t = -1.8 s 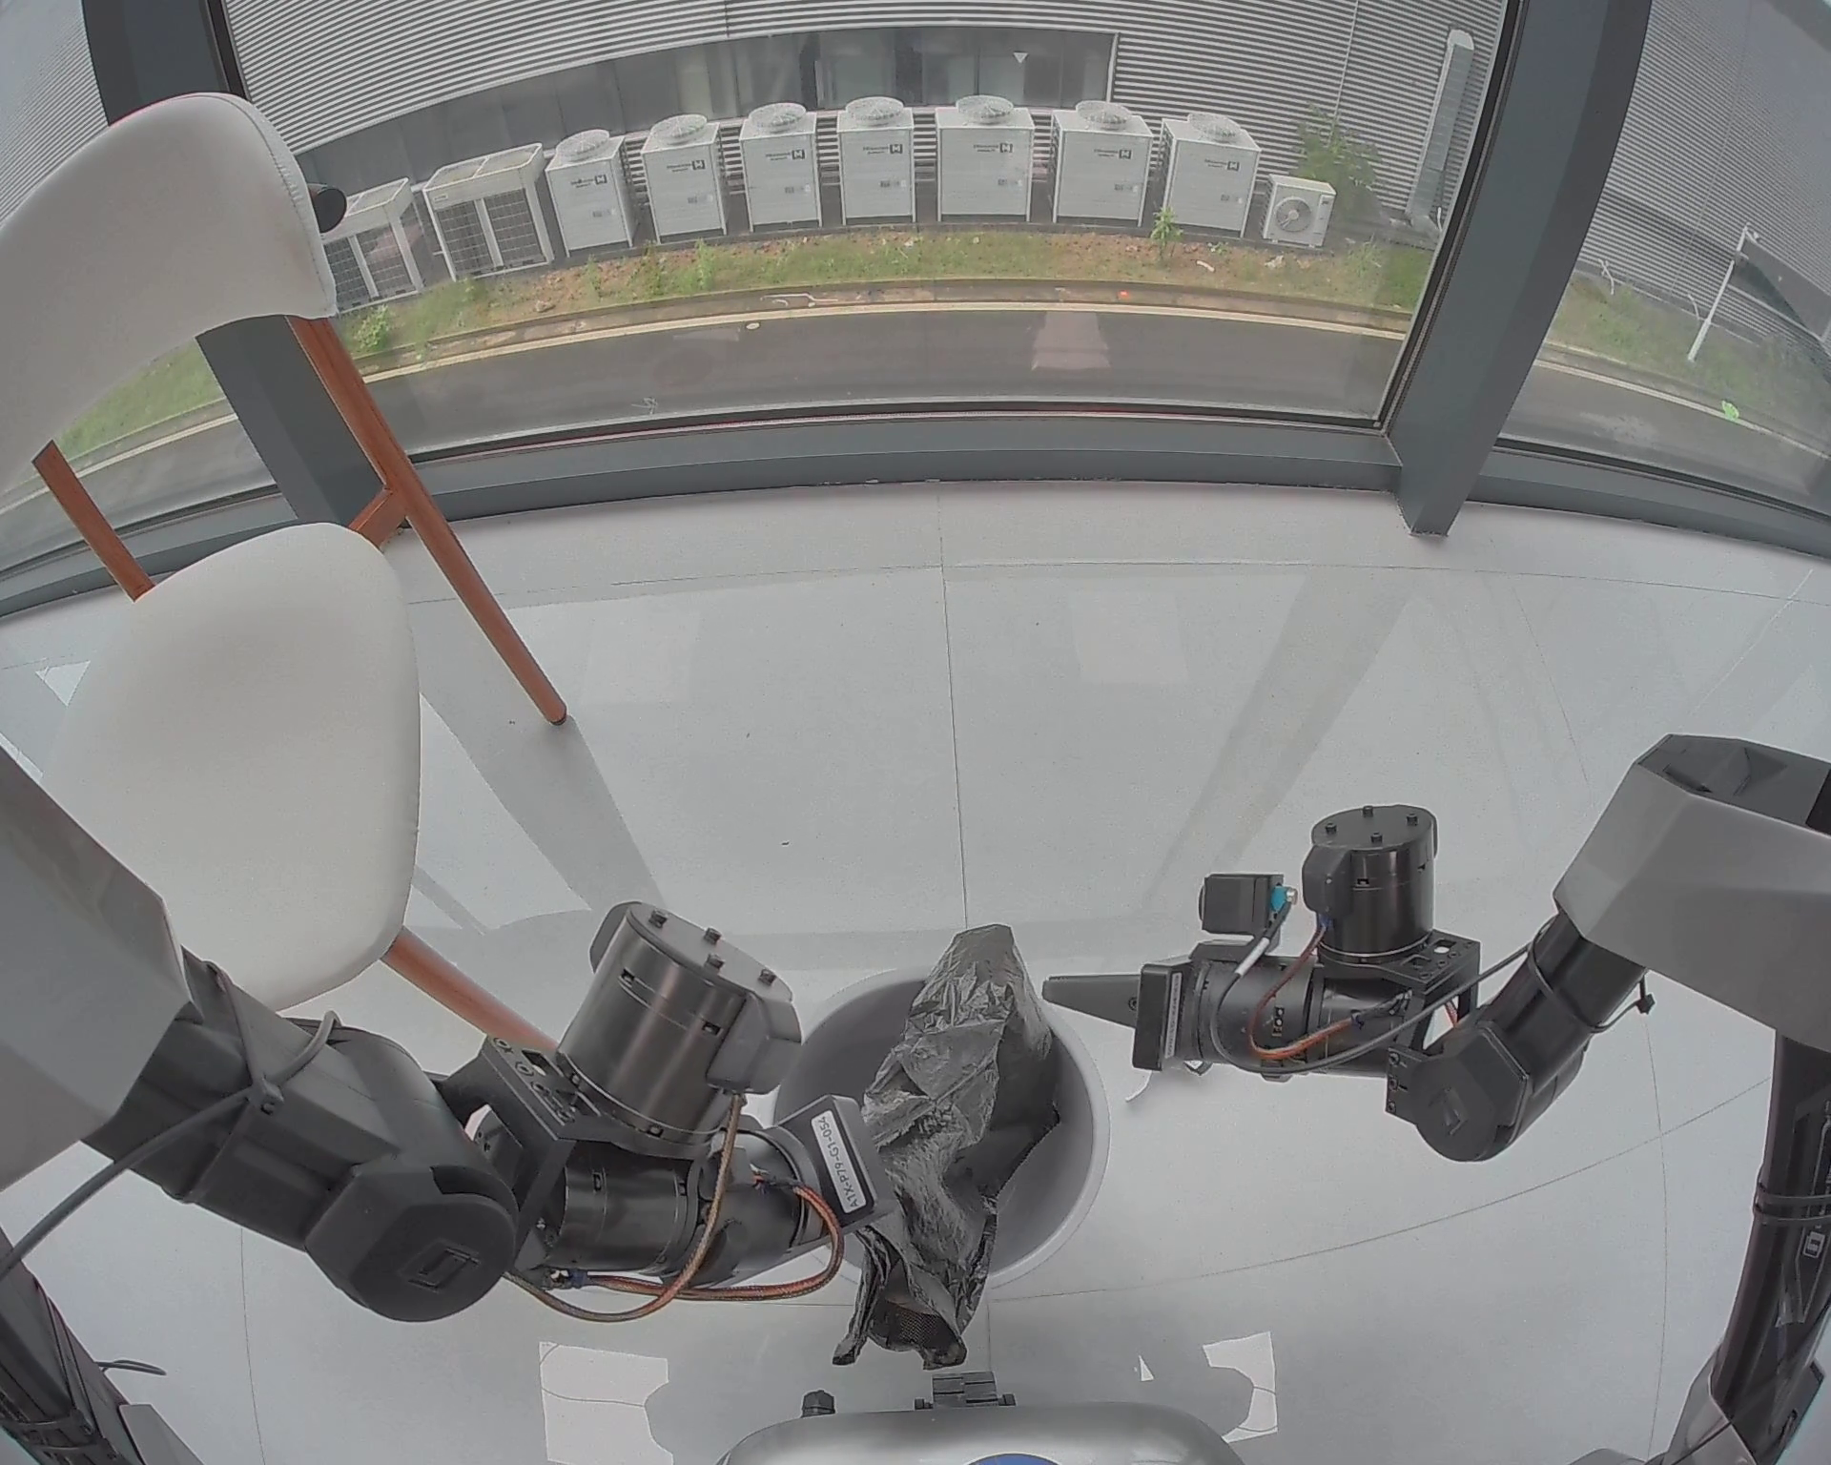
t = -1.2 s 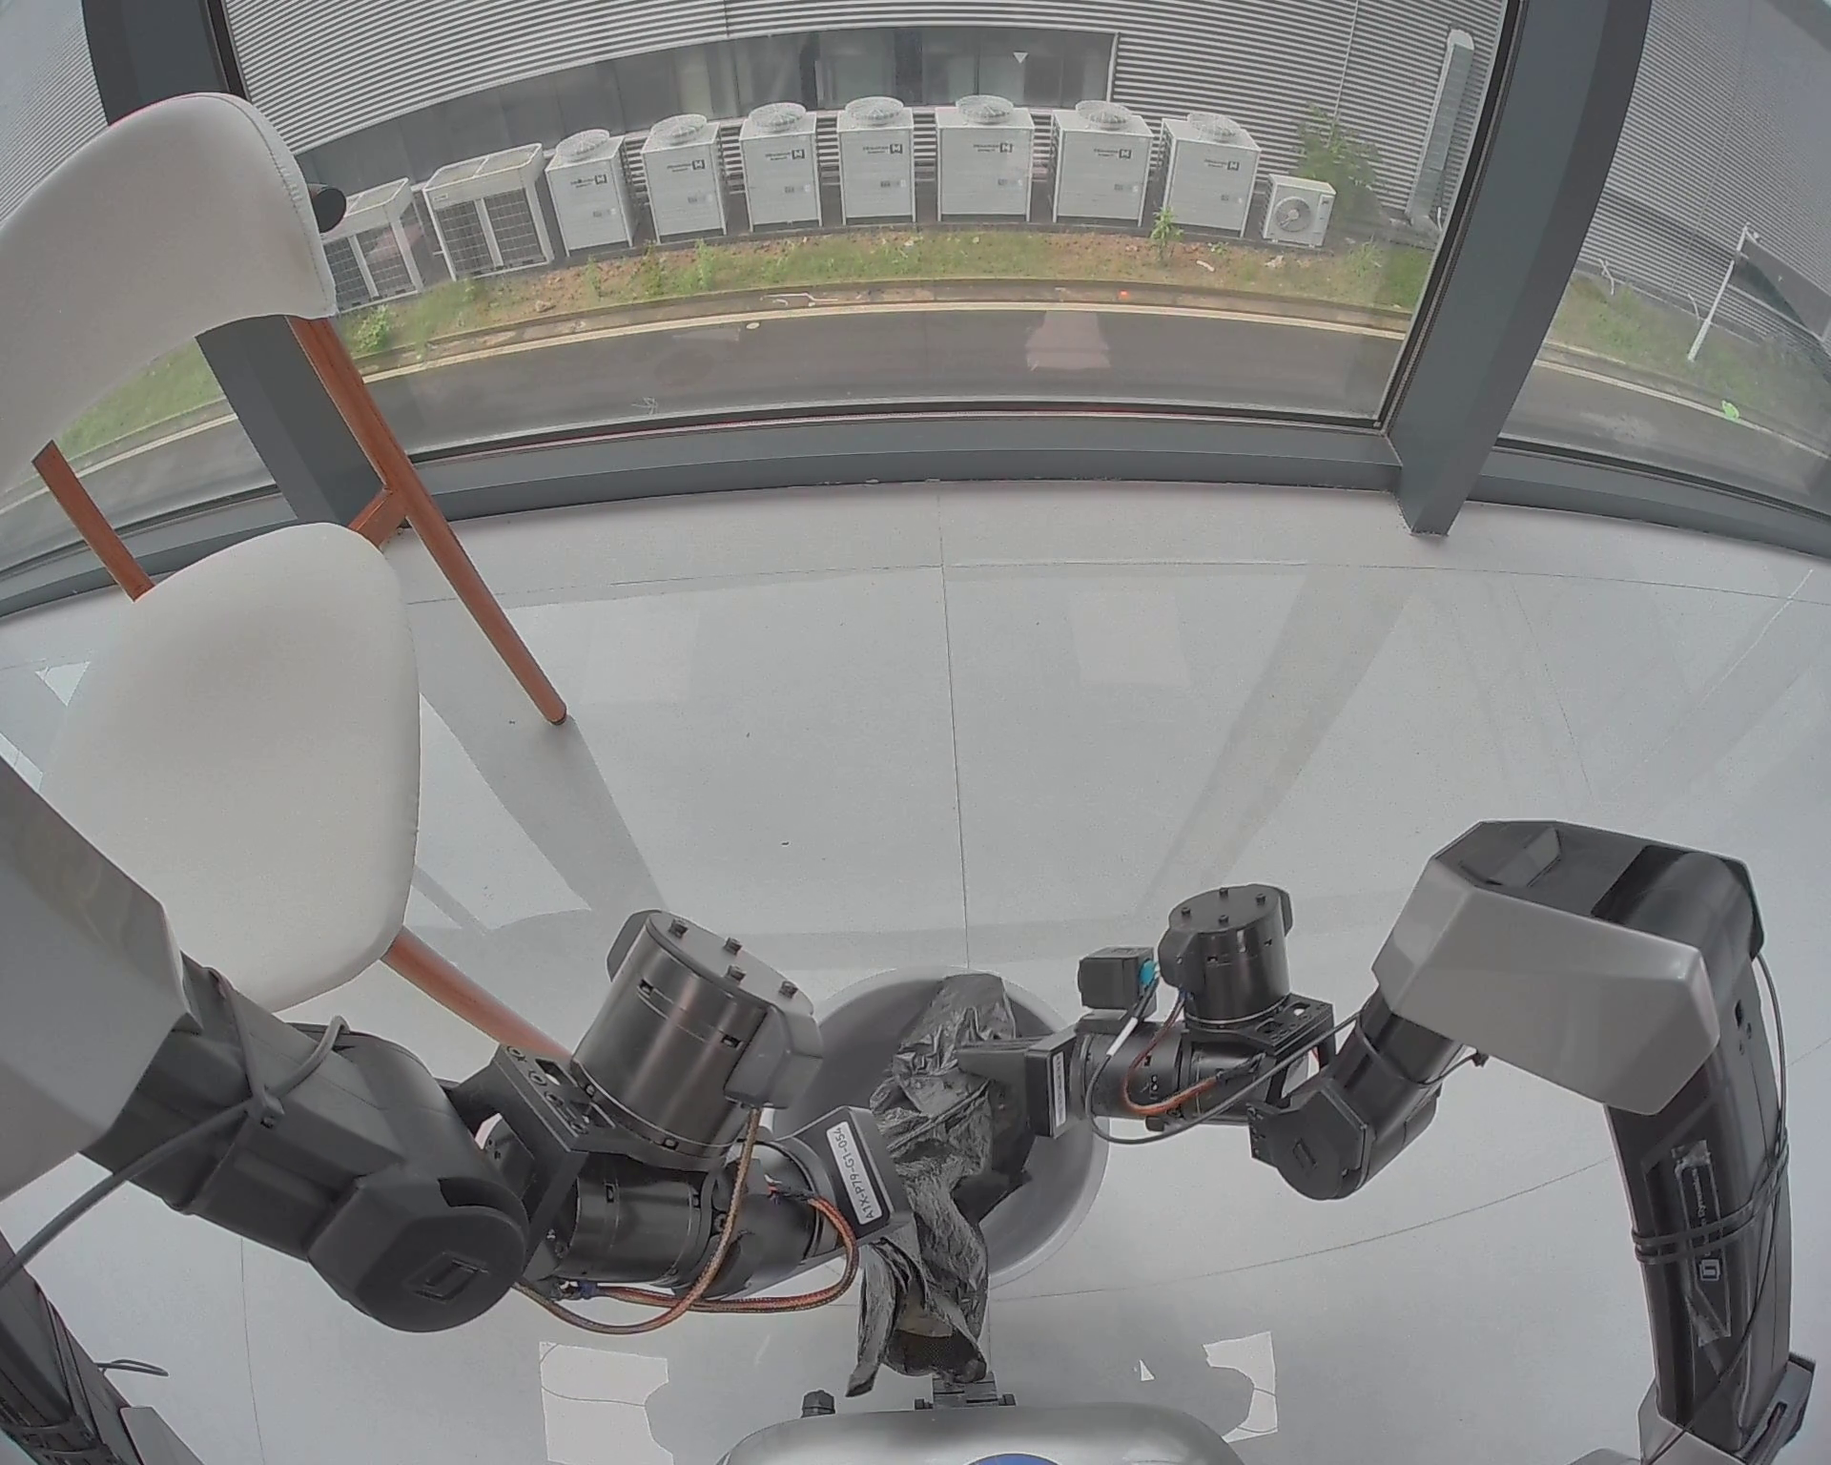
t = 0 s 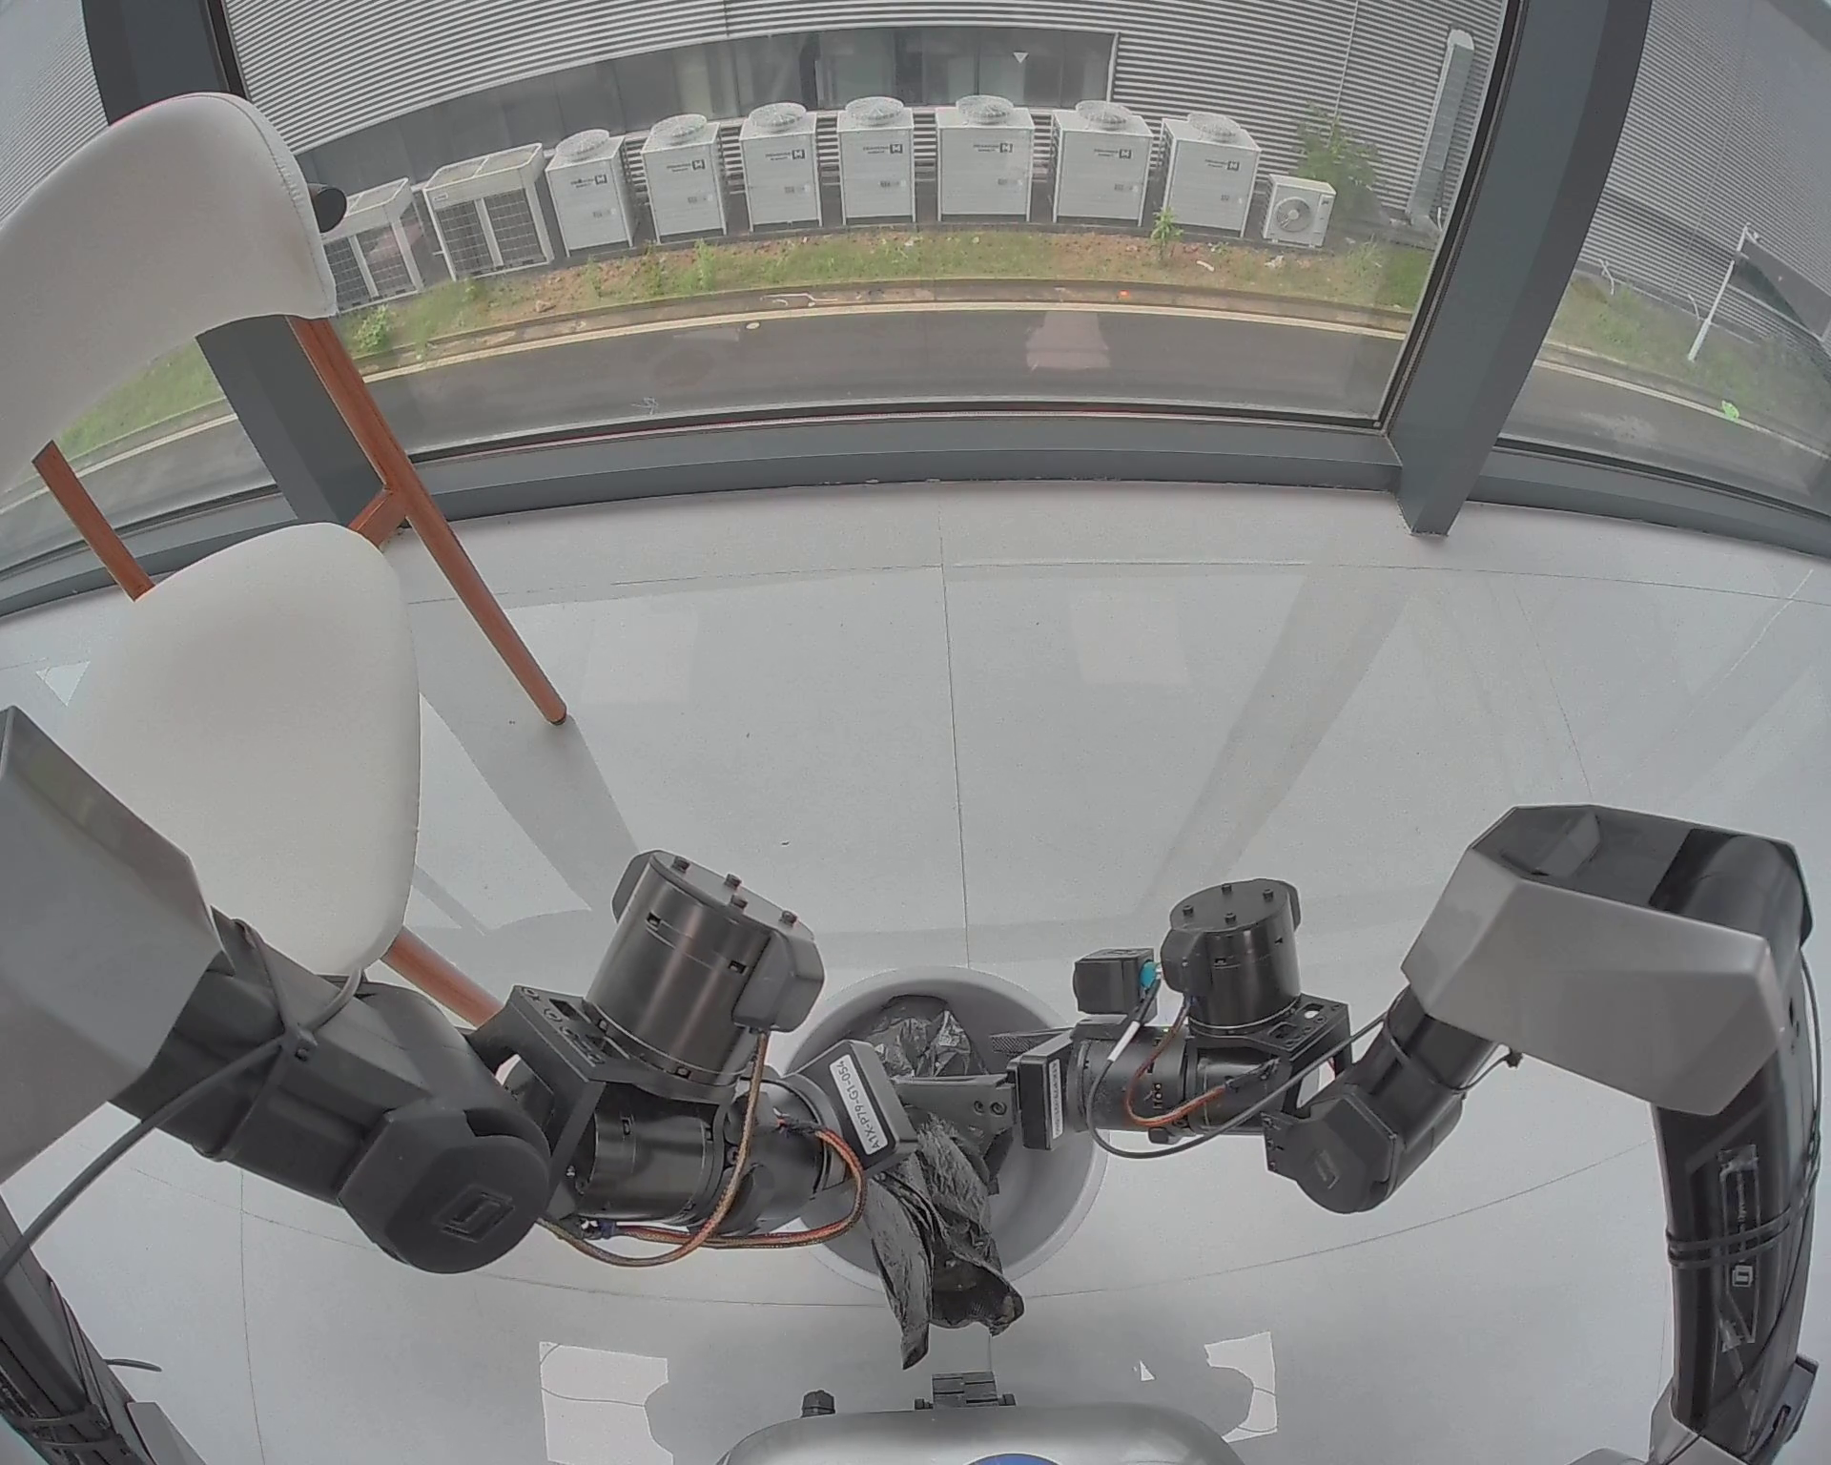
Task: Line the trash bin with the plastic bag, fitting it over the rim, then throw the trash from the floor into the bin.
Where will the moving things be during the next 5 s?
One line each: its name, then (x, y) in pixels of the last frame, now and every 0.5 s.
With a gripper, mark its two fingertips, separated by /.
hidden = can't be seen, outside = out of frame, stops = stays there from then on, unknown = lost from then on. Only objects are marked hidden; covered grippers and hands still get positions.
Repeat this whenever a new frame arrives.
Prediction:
black plastic bag: (933, 1162) (924, 1156) (921, 1148) (929, 1146) (943, 1148) (956, 1150) (969, 1147) stops
robot's left gripper: (890, 1151)/(898, 1146) (878, 1144)/(886, 1138) (902, 1096)/(909, 1090) (921, 1062)/(928, 1056) stops
robot's right gripper: (902, 1080)/(991, 1041) (1033, 1126)/(1121, 1061) (1046, 1185)/(1137, 1081) (985, 1234)/(1073, 1122) (961, 1166)/(1018, 1096) (1021, 1175)/(1025, 1170) (1022, 1186)/(1112, 1076) (1096, 1170)/(1185, 1067) (1138, 1218)/(1221, 1109) (1091, 1196)/(1178, 1089) (1043, 1143)/(1130, 1042)

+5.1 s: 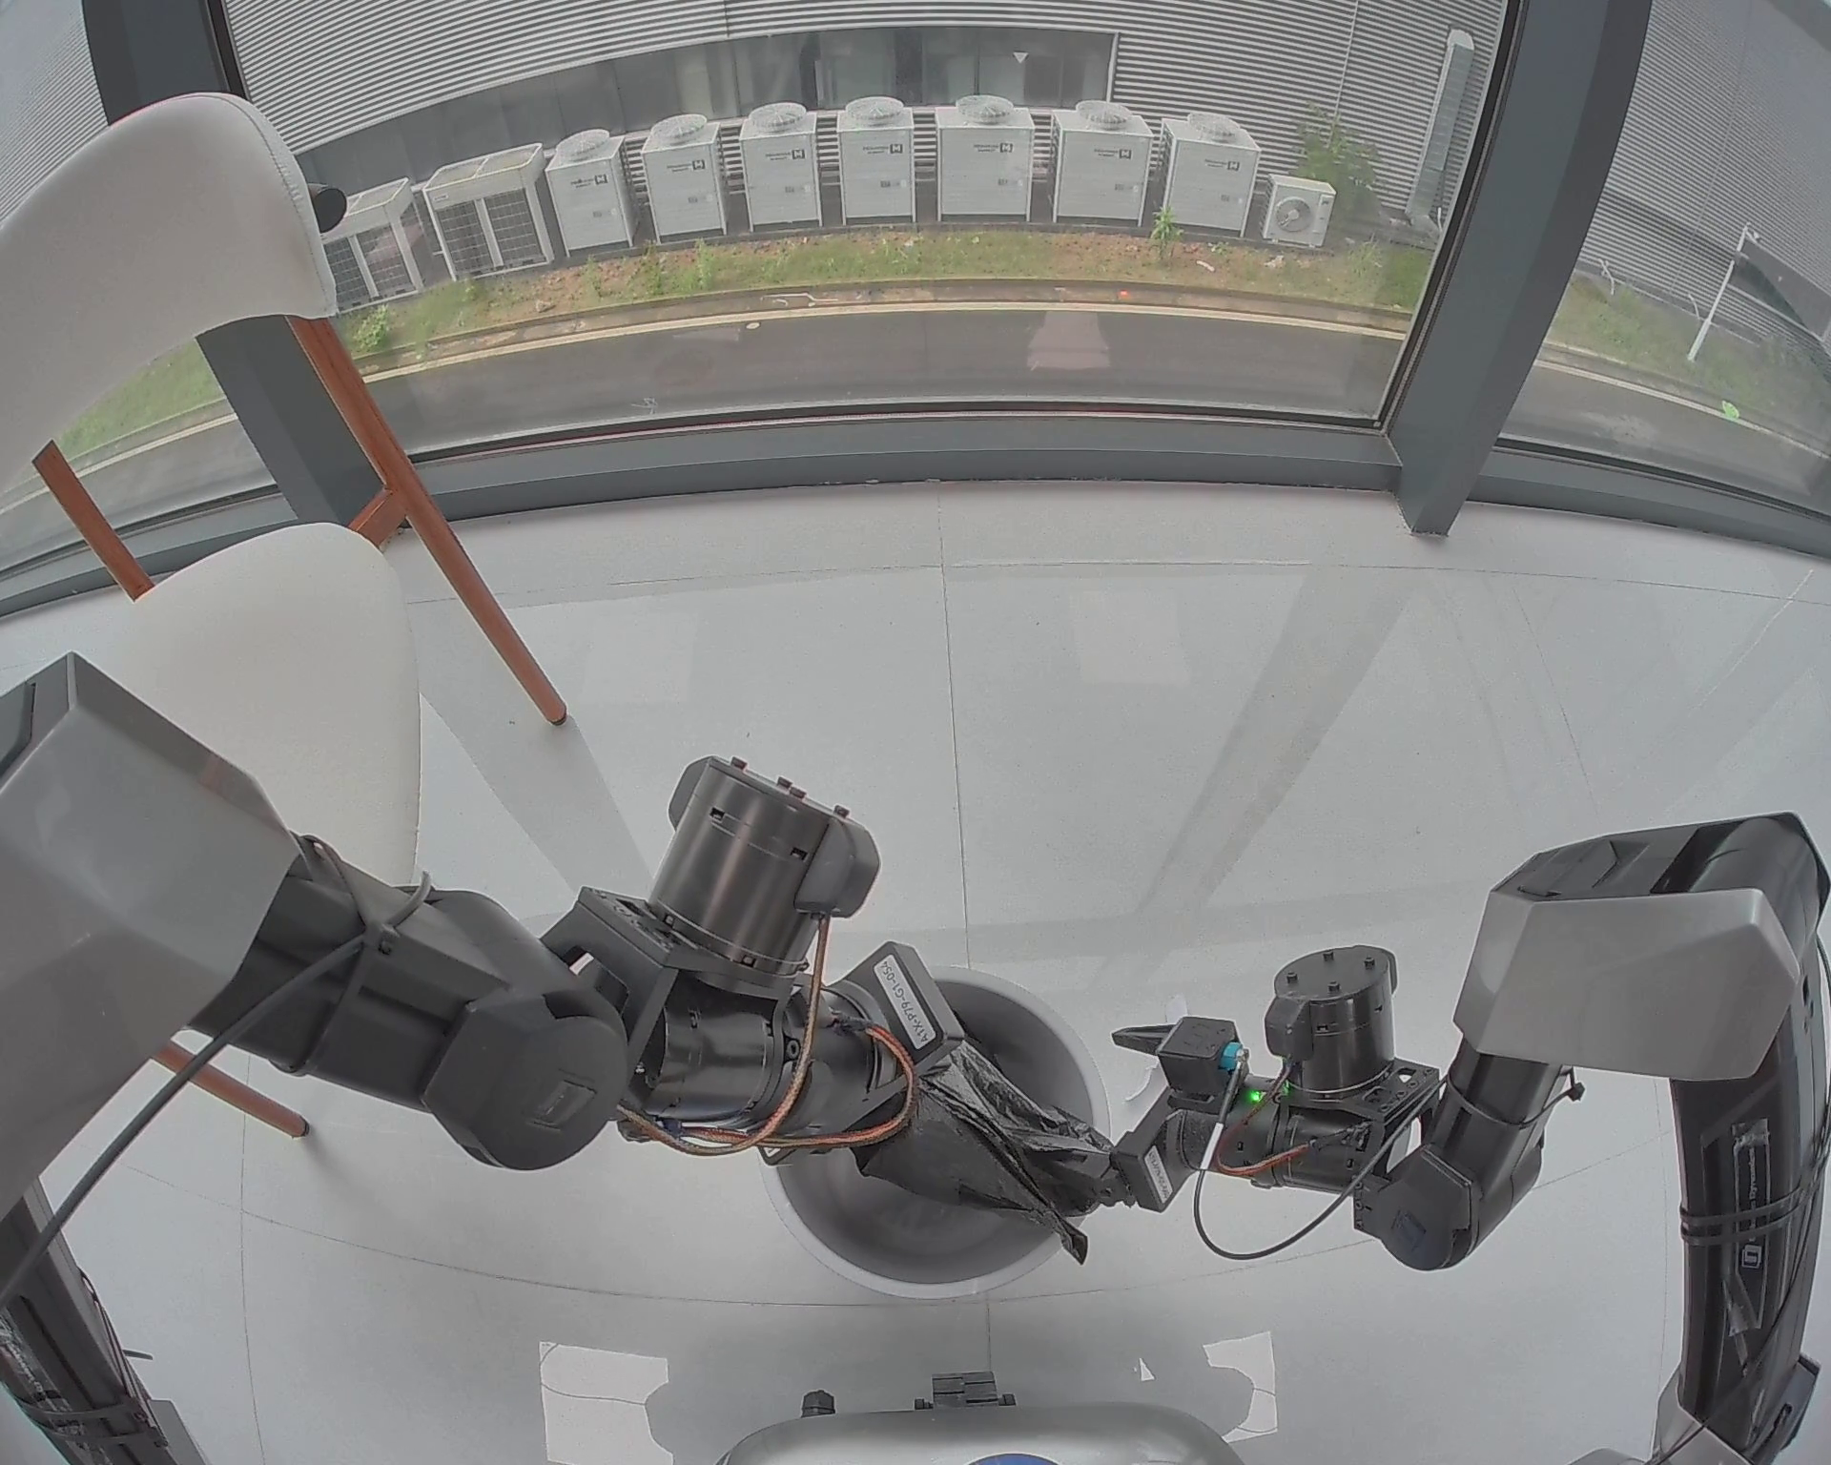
black plastic bag: (967, 1139) (973, 1133) (984, 1150) (1007, 1159) (1024, 1162) (1007, 1142) (1019, 1113) (1021, 1092) stops
robot's left gripper: (929, 1062)/(936, 1057) (927, 1066)/(935, 1061) (921, 1075)/(929, 1069) (944, 1090)/(952, 1084) (940, 1114)/(954, 1105) (845, 1130)/(990, 1036) (829, 1173)/(986, 1088) (823, 1181)/(1003, 1150) (817, 1112)/(978, 1071) (733, 1061)/(892, 1015) (730, 1120)/(896, 1087)
robot's right gripper: (1031, 1139)/(1118, 1037) (1046, 1104)/(1070, 1076) (1059, 1145)/(1063, 1141) (1073, 1140)/(1077, 1135) (1086, 1127)/(1090, 1123) (1087, 1061)/(1091, 1057) (1084, 989)/(1088, 985) (1089, 978)/(1093, 973) (1091, 966)/(1096, 962) (1107, 982)/(1111, 977) (1116, 978)/(1120, 974)

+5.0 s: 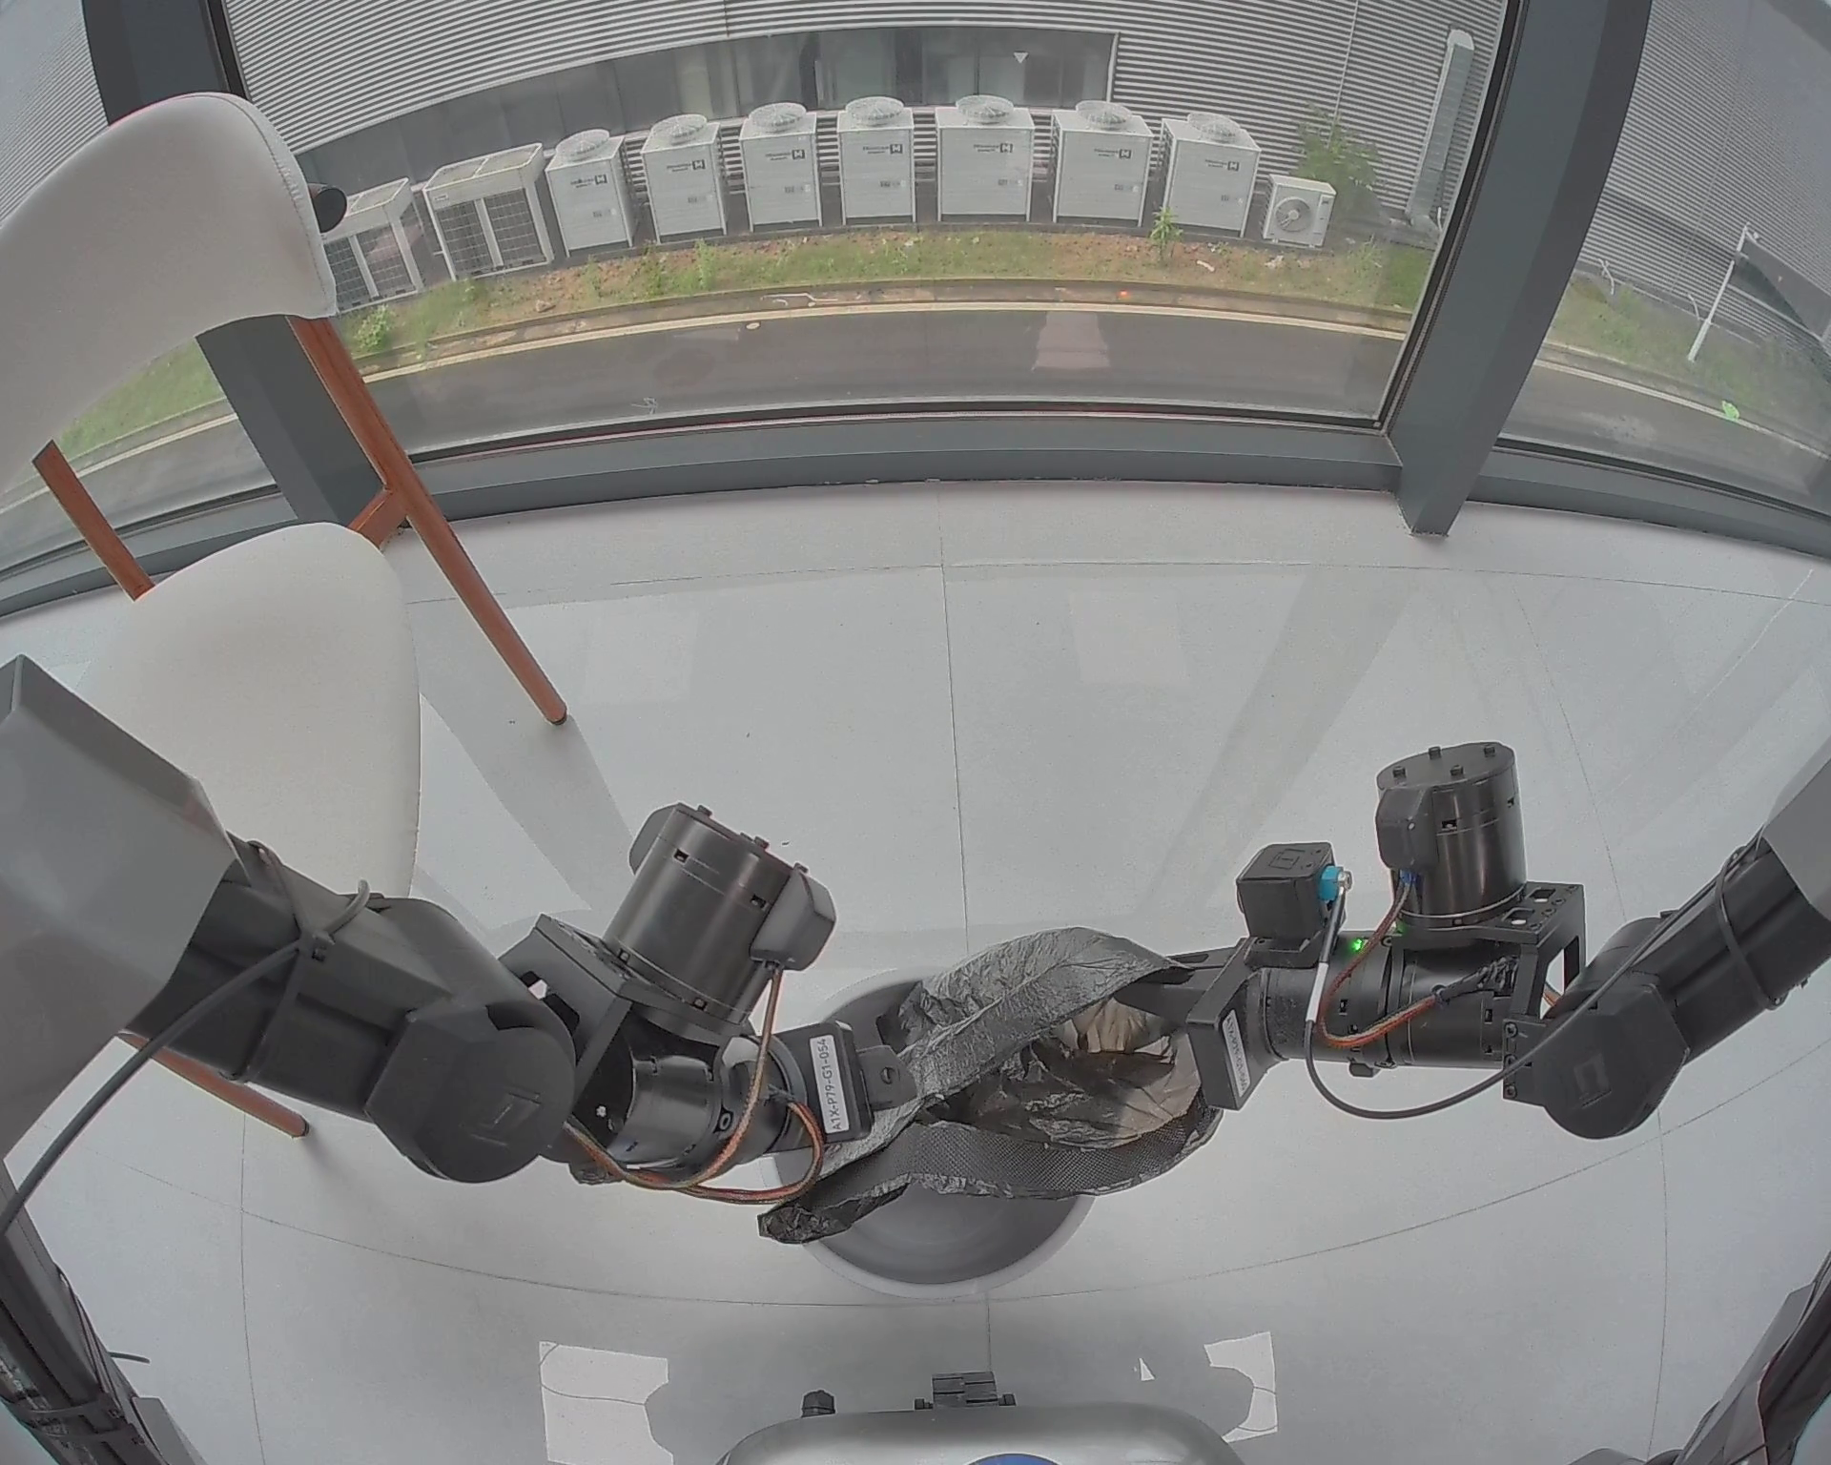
black plastic bag: (1016, 1079) (1019, 1080) (1021, 1081) (1024, 1082) (1023, 1088) (1016, 1090) (967, 1104) (938, 1107) (947, 1105) stops
robot's left gripper: (730, 1120)/(896, 1087) (815, 1151)/(987, 1116) (794, 1144)/(947, 1107) (719, 1144)/(866, 1104) (699, 1143)/(841, 1109) (668, 1141)/(804, 1108) (640, 1164)/(775, 1138) (643, 1130)/(775, 1097) (681, 1085)/(815, 1063) (704, 1100)/(836, 1089) (720, 1101)/(849, 1098)
robot's right gripper: (1116, 978)/(1120, 974) (1115, 977)/(1120, 973) (1118, 986)/(1122, 981) (1123, 979)/(1127, 975) (1125, 979)/(1129, 974) (1108, 979)/(1112, 974) (1027, 990)/(1032, 985) (959, 989)/(964, 984) (989, 991)/(994, 987) (991, 990)/(995, 986) (1004, 993)/(1009, 989)

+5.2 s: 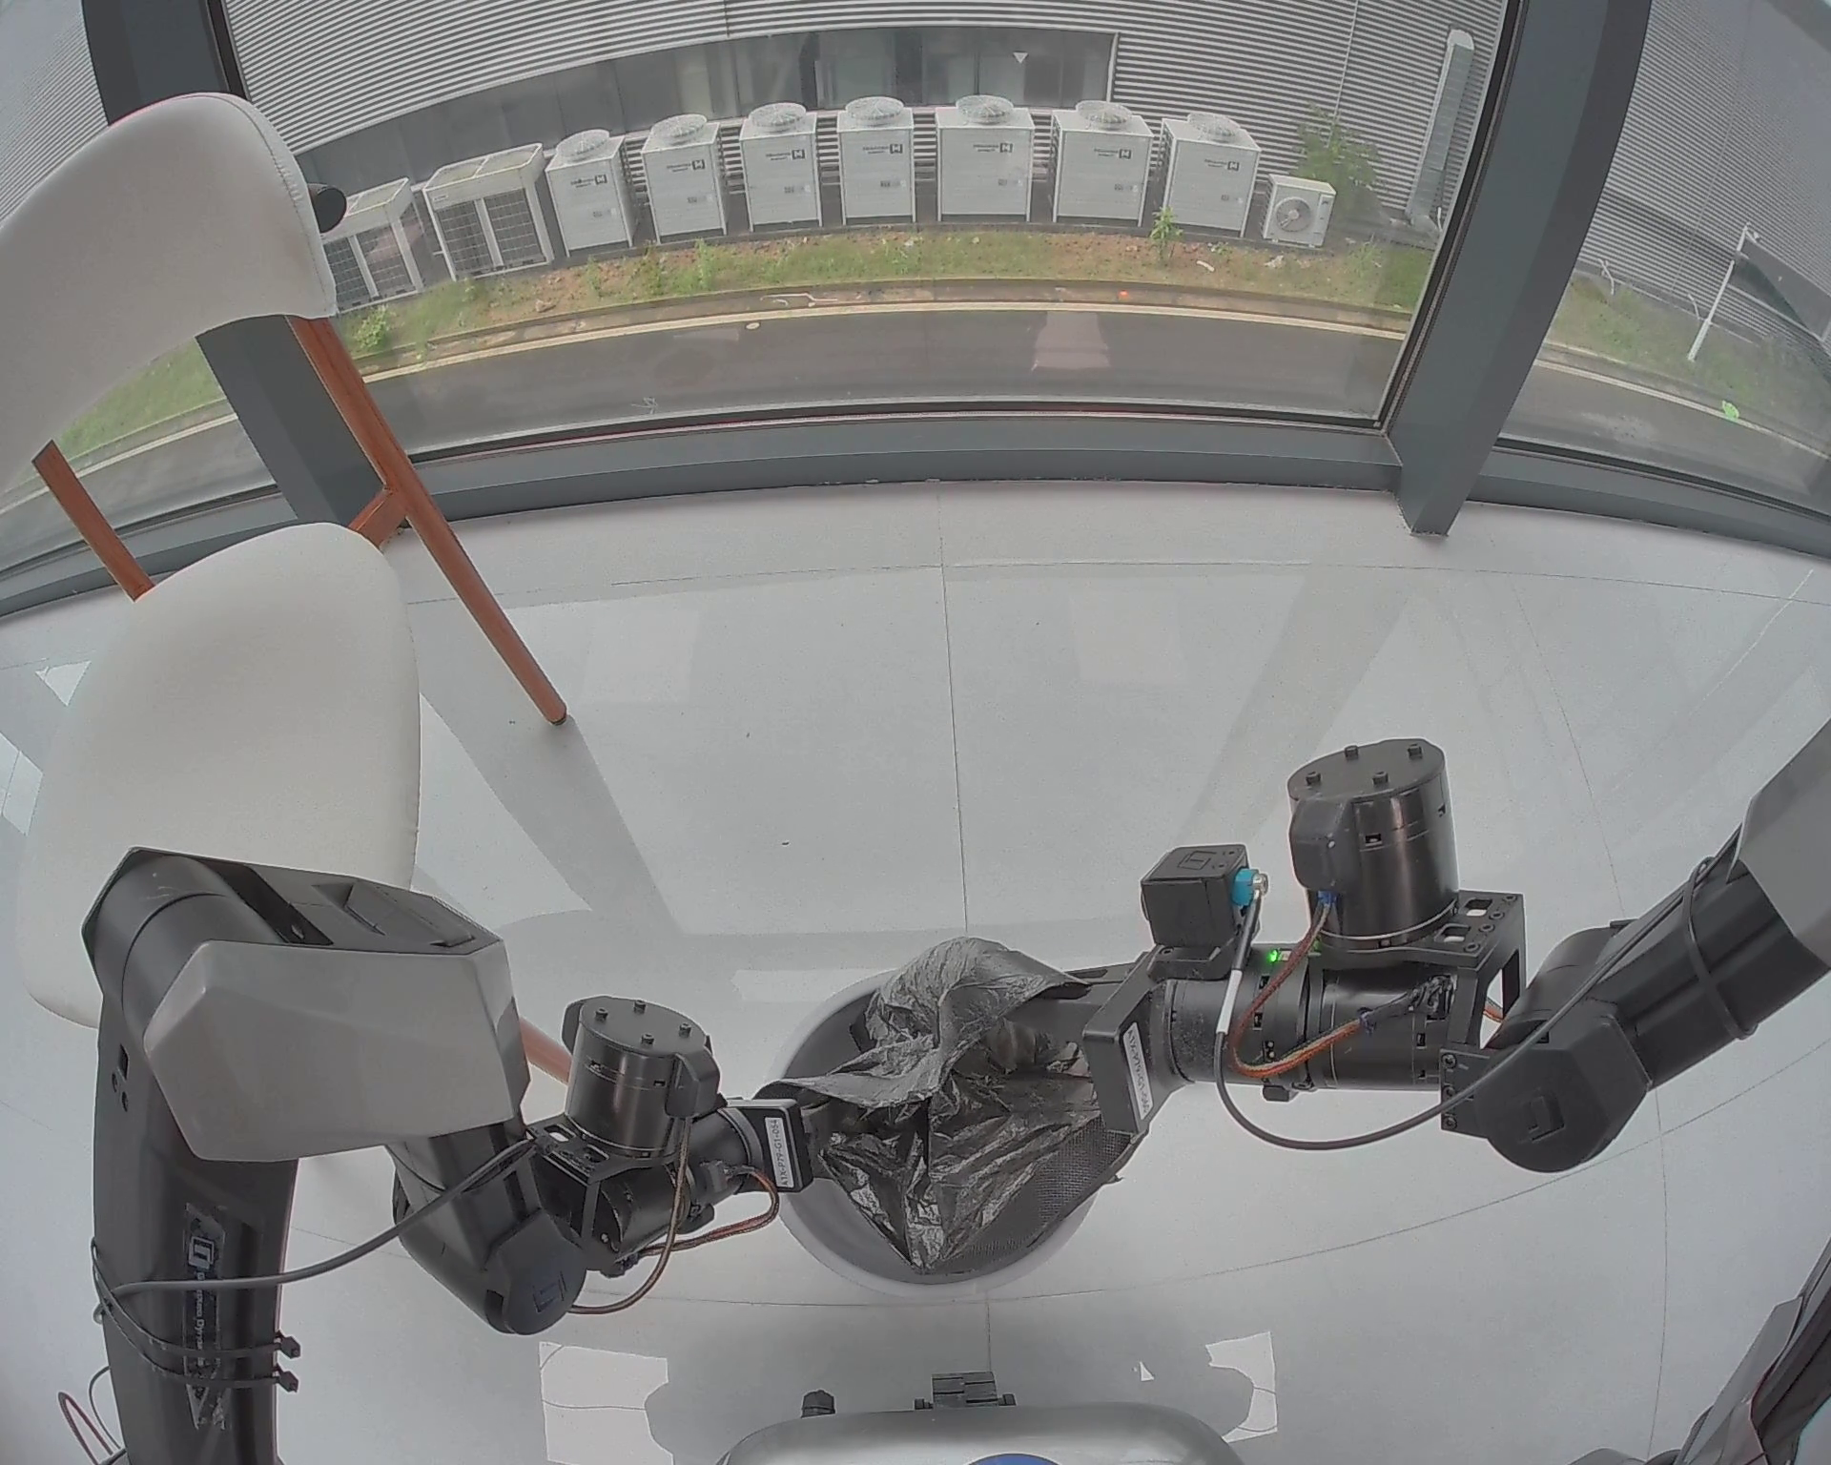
black plastic bag: (958, 1104) (951, 1111) (941, 1116) (961, 1117) (973, 1111) (982, 1107) (977, 1097) (971, 1078) stops
robot's left gripper: (732, 1104)/(829, 1101) (753, 1109)/(760, 1109) (703, 1115)/(710, 1114) (678, 1117)/(685, 1117) (699, 1101)/(706, 1101) (712, 1093)/(719, 1093) (728, 1060)/(735, 1060) (729, 1046)/(735, 1045) (739, 1012)/(745, 1011) (730, 1016)/(737, 1015) (733, 1026)/(739, 1025)
robot's right gripper: (1006, 995)/(1010, 990) (1004, 1002)/(1008, 997) (1016, 1026)/(1020, 1022) (1109, 1018)/(1113, 1014) (1115, 1017)/(1119, 1014) (1126, 1020)/(1129, 1016) (1100, 994)/(1103, 991) (1081, 965)/(1084, 962) stops

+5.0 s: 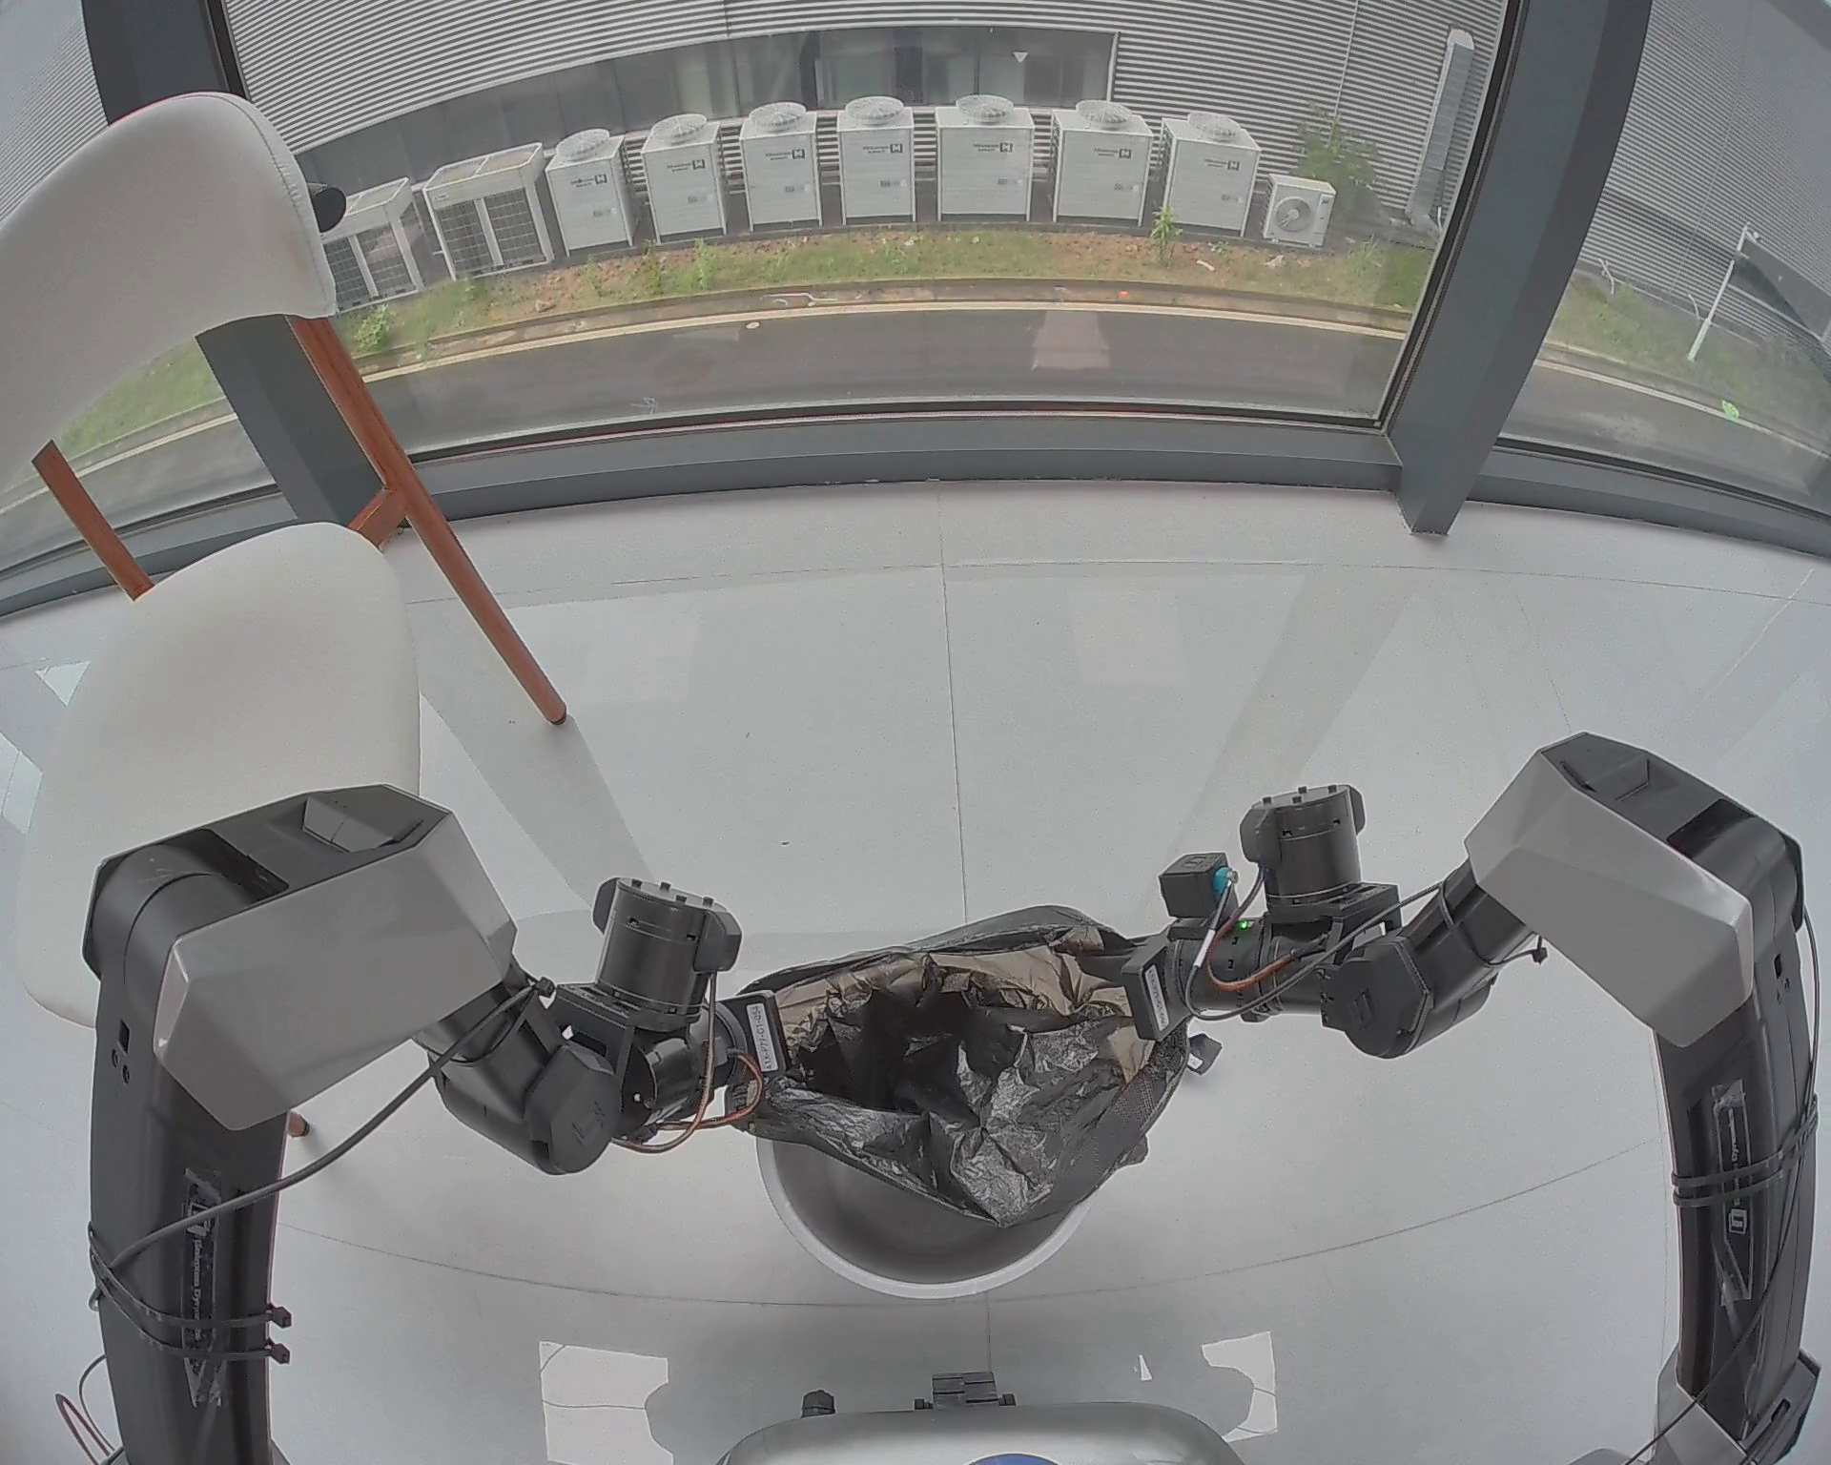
black plastic bag: (970, 1064) (969, 1066) (966, 1071) (962, 1071) (960, 1070) (958, 1070) (958, 1070) (958, 1070) (952, 1075) (944, 1086) (940, 1101)
robot's left gripper: (733, 1026)/(739, 1025) (659, 1015)/(780, 976) (737, 1114)/(865, 1031) (818, 1206)/(940, 1120) (835, 1178)/(951, 1094) (818, 1184)/(939, 1119) (856, 1148)/(907, 1126) (882, 1168)/(888, 1166) (834, 1202)/(841, 1200) (797, 1243)/(803, 1241) (775, 1276)/(781, 1275)

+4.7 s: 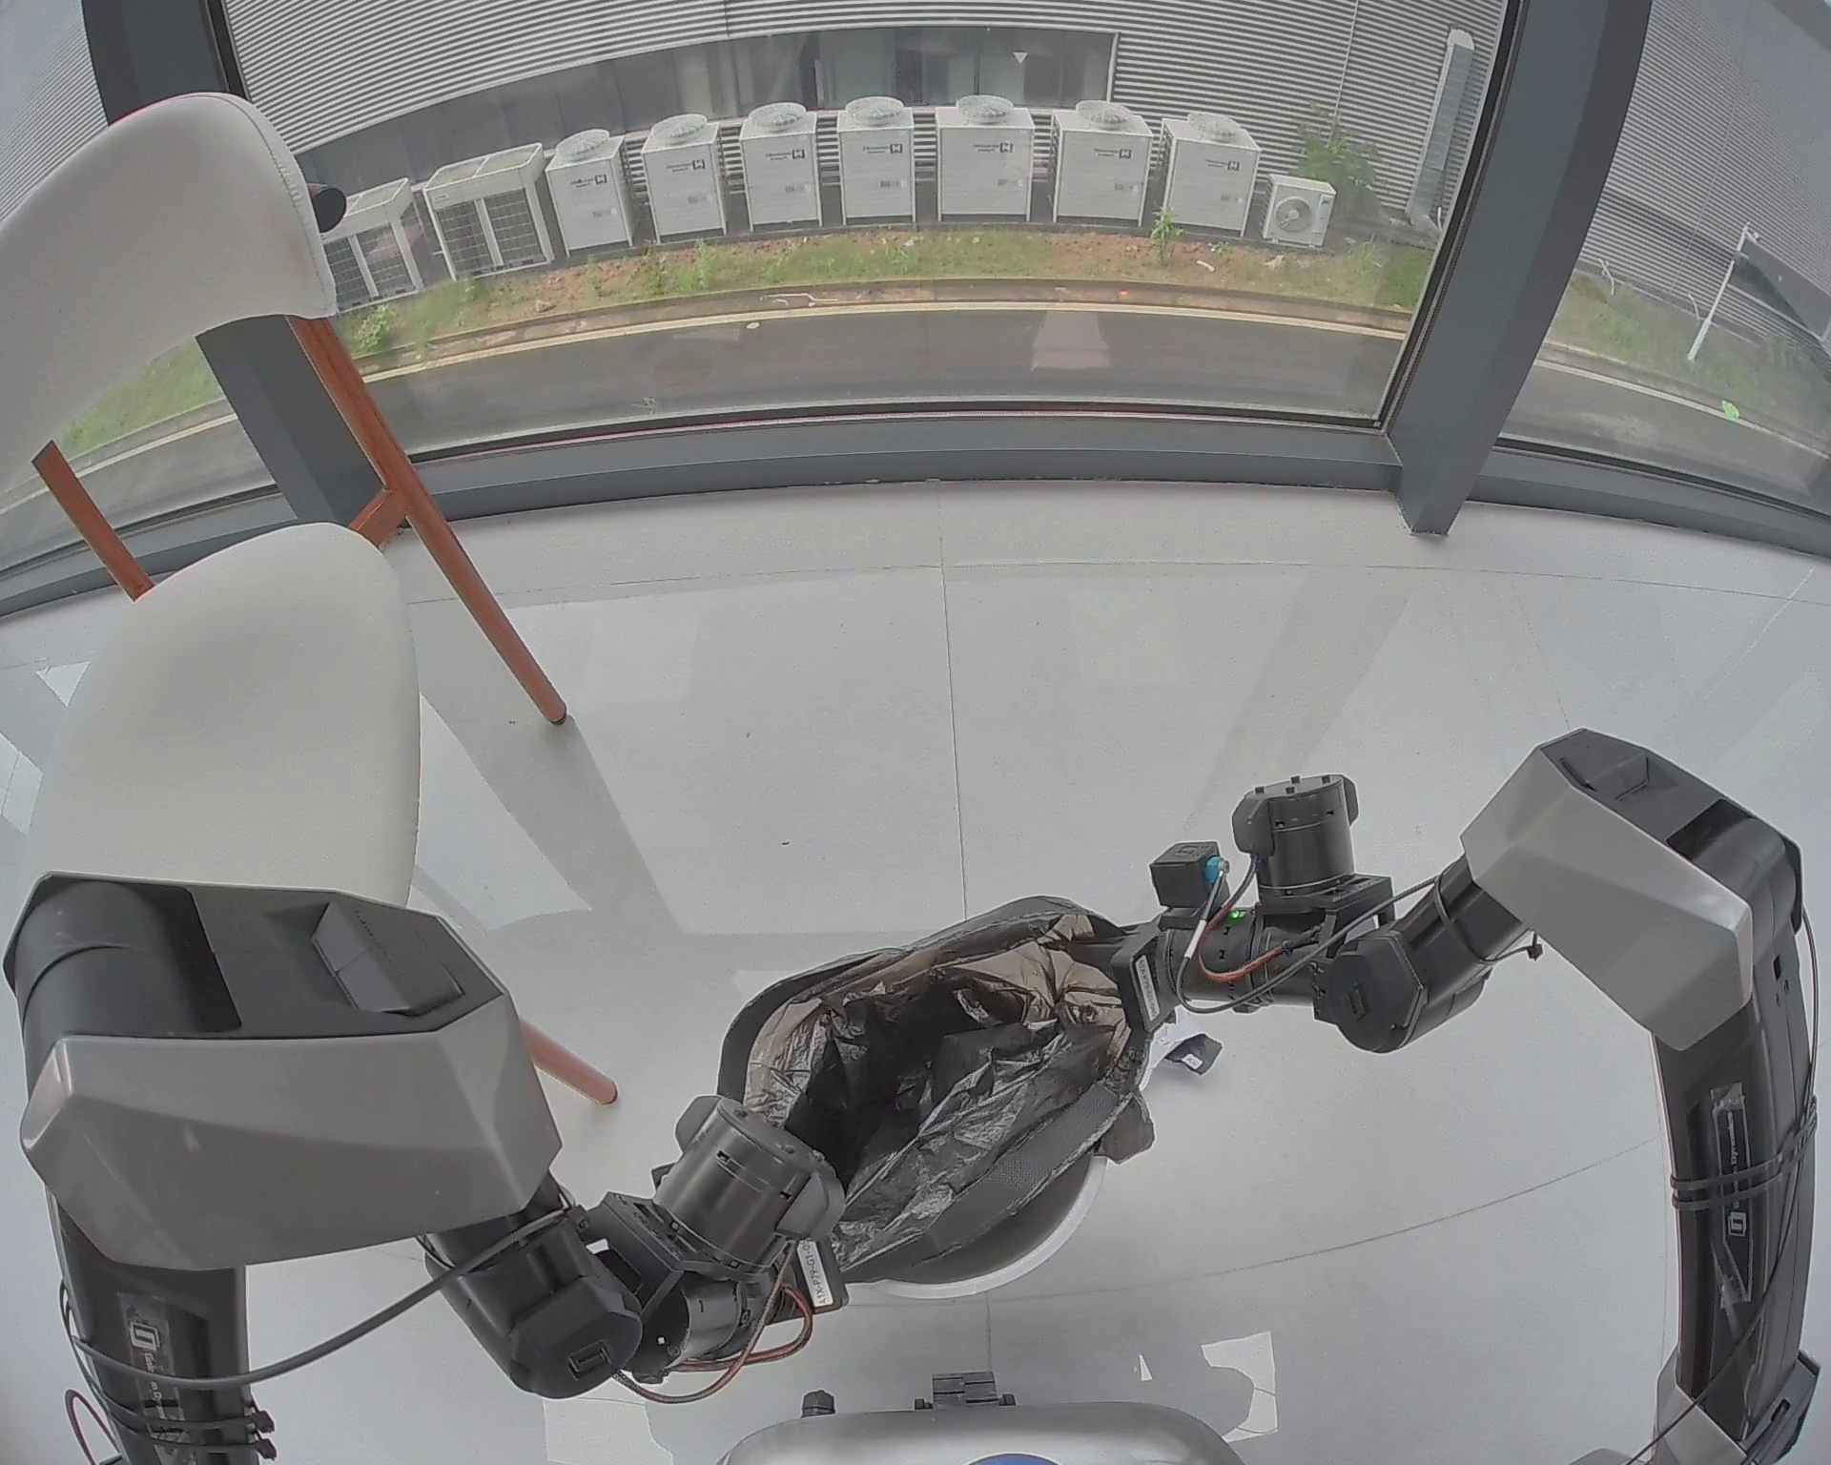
robot's left gripper: (780, 1264)/(787, 1262) (778, 1286)/(784, 1285) (792, 1319)/(799, 1319) (773, 1289)/(780, 1288) (765, 1306)/(779, 1304) (702, 1311)/(844, 1289) (690, 1172)/(832, 1120) (676, 830)/(725, 645) (579, 595)/(537, 402) (651, 837)/(757, 819) (686, 1006)/(812, 1013)
robot's right gripper: (1073, 940)/(1077, 937) (1071, 962)/(1075, 959) (1081, 964)/(1084, 961) (1082, 963)/(1085, 960) (1085, 961)/(1089, 958) (1066, 978)/(1070, 975) (1070, 988)/(1074, 985) (1079, 983)/(1083, 980) (1083, 979)/(1086, 976) (1076, 978)/(1080, 975) (1068, 980)/(1071, 977)

